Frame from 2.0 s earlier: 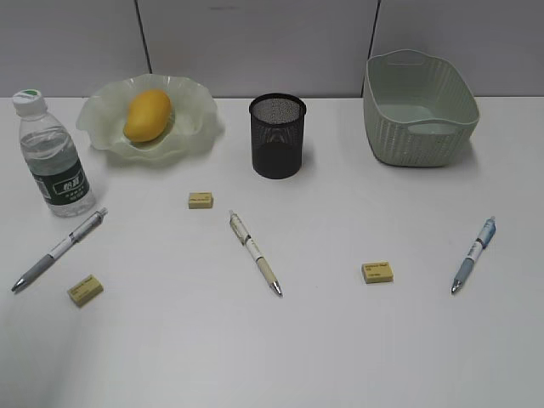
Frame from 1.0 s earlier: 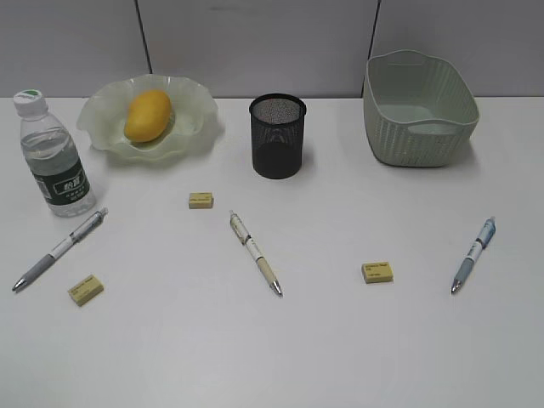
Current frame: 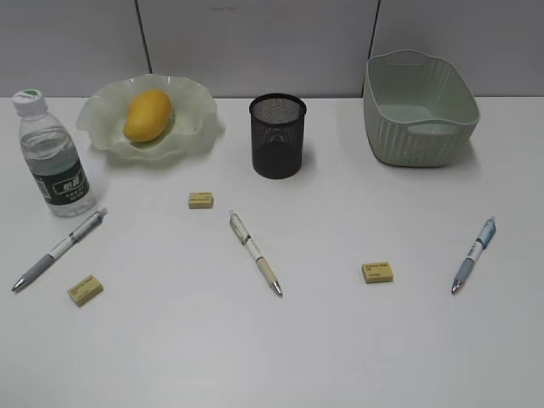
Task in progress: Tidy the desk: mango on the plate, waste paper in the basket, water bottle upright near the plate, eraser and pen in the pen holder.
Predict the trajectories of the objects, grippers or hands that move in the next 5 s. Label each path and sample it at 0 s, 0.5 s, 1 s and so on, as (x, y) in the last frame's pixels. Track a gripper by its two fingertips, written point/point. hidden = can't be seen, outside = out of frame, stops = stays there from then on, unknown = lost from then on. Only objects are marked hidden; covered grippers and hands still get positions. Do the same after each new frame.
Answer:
blue and white pen: (474, 255) (474, 255) (474, 255) (474, 255) (474, 255) (474, 255) (474, 255) (474, 255) (475, 255) (480, 260) (485, 264)
robot's right gripper: outside outside outside outside (492, 221)/outside (483, 235)/(527, 247) (474, 243)/(510, 255) (476, 244)/(499, 252) (473, 241)/(495, 249) (476, 252)/(494, 258) (483, 260)/(493, 262)

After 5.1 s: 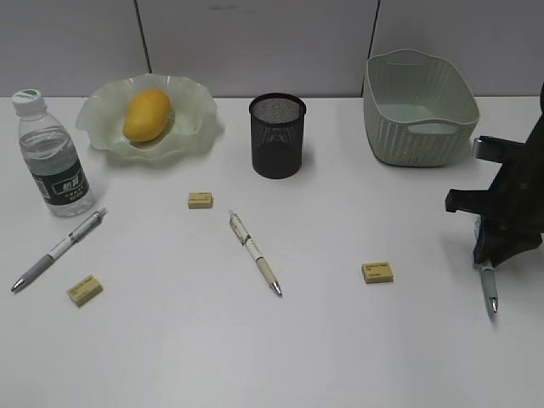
blue and white pen: (485, 264) (424, 164) (363, 64) (335, 13) (310, 24) (285, 52) (279, 83) (271, 129) stops
robot's right gripper: (483, 259)/(493, 261) (409, 186)/(418, 186) (349, 53)/(359, 54) outside (303, 15)/(312, 16) (281, 48)/(289, 48) (274, 71)/(288, 70) (267, 78)/(299, 75) (311, 112)/(347, 106) (370, 185)/(409, 172) (403, 181)/(445, 166)

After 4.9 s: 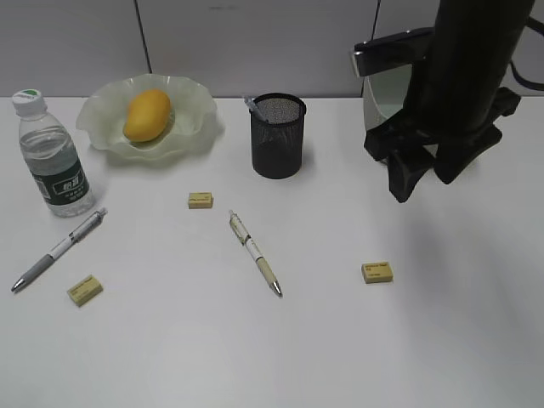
robot's left gripper: outside outside outside outside outside outside outside outside outside/(27, 232) (17, 229)/(47, 243) (37, 235)/(63, 249)
robot's right gripper: (399, 191)/(440, 176) (433, 210)/(478, 194) (516, 337)/outside outside outside stops

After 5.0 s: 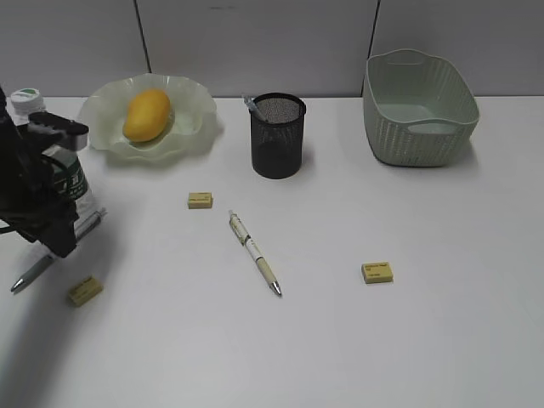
grey and white pen: (60, 250) (60, 250) (60, 251) (68, 250) (106, 212) (178, 82) (238, 25) (266, 29) (270, 52) (274, 75) (279, 122)
clear water bottle with green label: (54, 155) (50, 148) (49, 146) (49, 146) hidden (48, 145) stops
robot's left gripper: (37, 235)/(63, 249) (50, 247)/(74, 261) (61, 249)/(68, 253) (68, 249)/(74, 252) (105, 212)/(111, 214) (181, 77)/(187, 78) (243, 7)/(251, 8) (261, 24)/(269, 24) (269, 51)/(276, 51) (273, 73)/(279, 74) (268, 73)/(290, 75)

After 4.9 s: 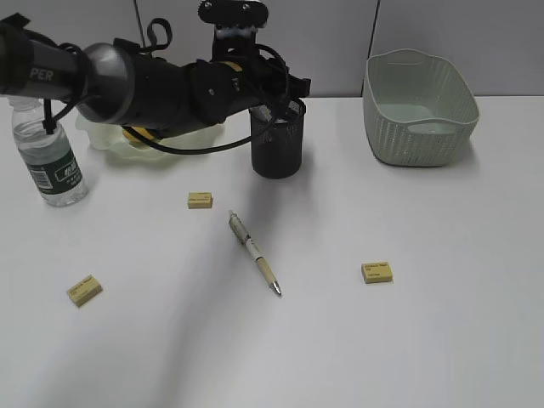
robot's left gripper: (270, 73)/(287, 75) (269, 43)/(299, 47) (265, 69)/(294, 81) (175, 171)/(203, 189) (96, 230)/(127, 252) outside/(19, 313) outside outside stops
robot's right gripper: outside outside outside outside outside outside outside outside outside (402, 186)/(452, 167) (289, 186)/(331, 166)

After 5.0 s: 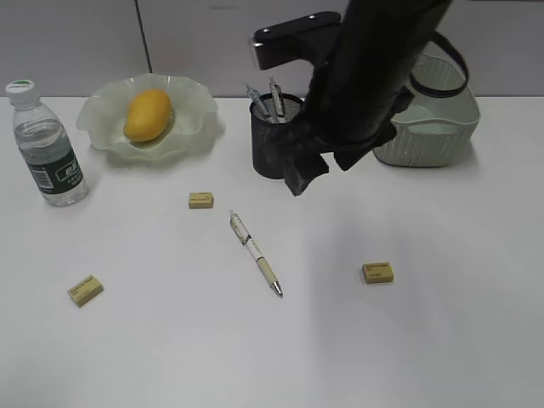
beige and white pen: (255, 252) (255, 252) (255, 252) (255, 252) (258, 252) (211, 133) (235, 37) (261, 9) (275, 23) (288, 38) (271, 53)
robot's right gripper: (294, 184)/(337, 164) (254, 227)/(294, 208) (240, 252)/(277, 236) (237, 256)/(269, 244) (250, 249)/(258, 245) (205, 139)/(213, 136) (228, 7)/(237, 4) (252, 3)/(261, 0) (300, 21)/(310, 16) (274, 10)/(285, 6) (266, 27)/(275, 23)

